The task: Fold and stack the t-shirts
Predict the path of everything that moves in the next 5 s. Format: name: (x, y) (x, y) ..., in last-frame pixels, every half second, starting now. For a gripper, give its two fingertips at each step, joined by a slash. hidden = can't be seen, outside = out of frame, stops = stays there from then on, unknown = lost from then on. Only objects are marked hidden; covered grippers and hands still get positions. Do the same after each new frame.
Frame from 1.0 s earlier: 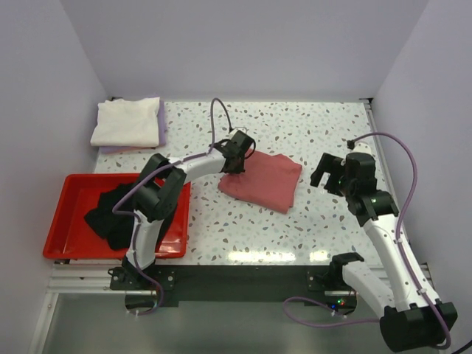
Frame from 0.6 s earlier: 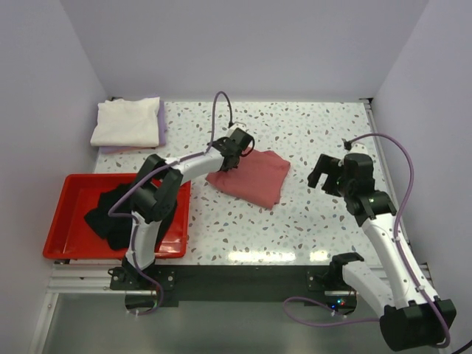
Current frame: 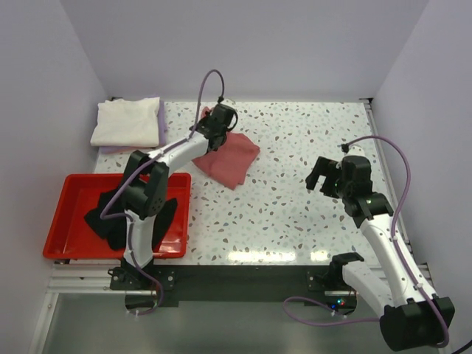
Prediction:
folded pinkish-red t-shirt: (225, 153) (196, 136) (170, 125) (154, 111) (146, 113) (138, 118) (133, 120) (131, 121) stops
robot's left gripper: (202, 131)/(202, 131) (167, 109)/(167, 109) (151, 97)/(151, 97) (147, 80)/(147, 80) (130, 80)/(130, 80) (116, 100)/(116, 100) (106, 107)/(106, 107) (102, 112)/(102, 112) (91, 115)/(114, 109) (119, 80)/(145, 70) (175, 147)/(201, 142)

